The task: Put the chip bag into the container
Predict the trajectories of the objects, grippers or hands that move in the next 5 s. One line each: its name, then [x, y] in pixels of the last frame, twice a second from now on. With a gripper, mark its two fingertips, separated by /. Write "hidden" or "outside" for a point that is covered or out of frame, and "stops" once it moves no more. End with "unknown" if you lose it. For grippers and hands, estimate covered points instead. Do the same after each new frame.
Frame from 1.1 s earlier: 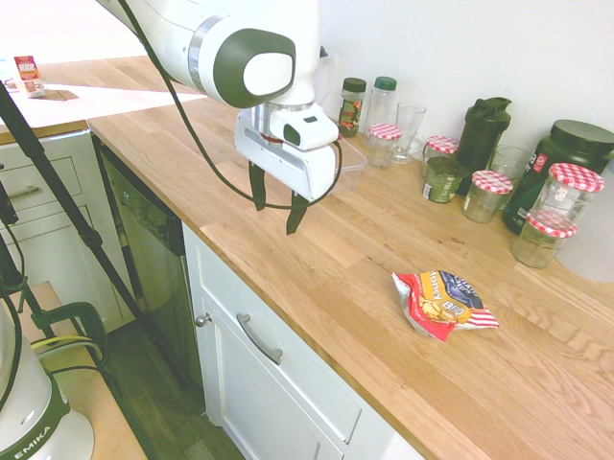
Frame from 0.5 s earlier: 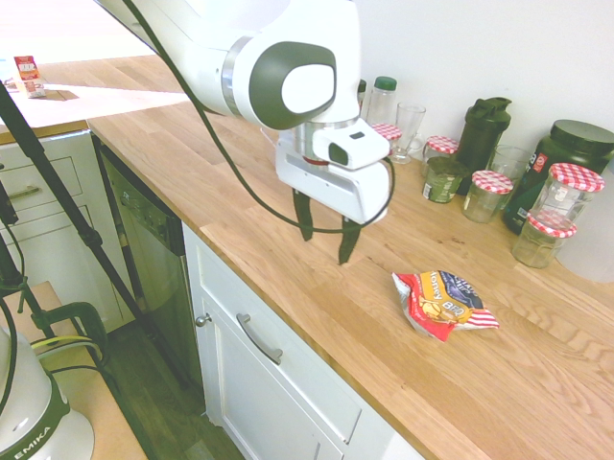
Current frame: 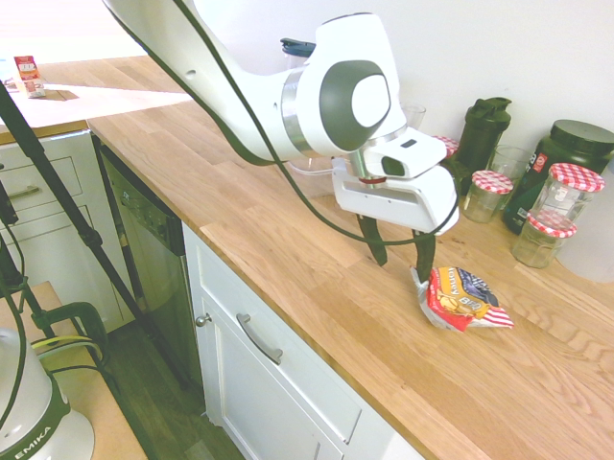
red and yellow chip bag: [459, 299] [477, 302] [477, 302] [472, 296] [468, 291] [445, 242] [410, 164] [364, 130] [328, 144] [309, 155] [296, 152]
gripper: [428, 276]/[388, 261] [471, 275]/[427, 263] [478, 285]/[435, 273] [475, 285]/[439, 275] [460, 277]/[442, 273] [448, 243]/[447, 243] [400, 147]/[400, 147] [340, 109]/[340, 109] [316, 128]/[316, 128] [296, 140]/[296, 140] [288, 132]/[287, 133]

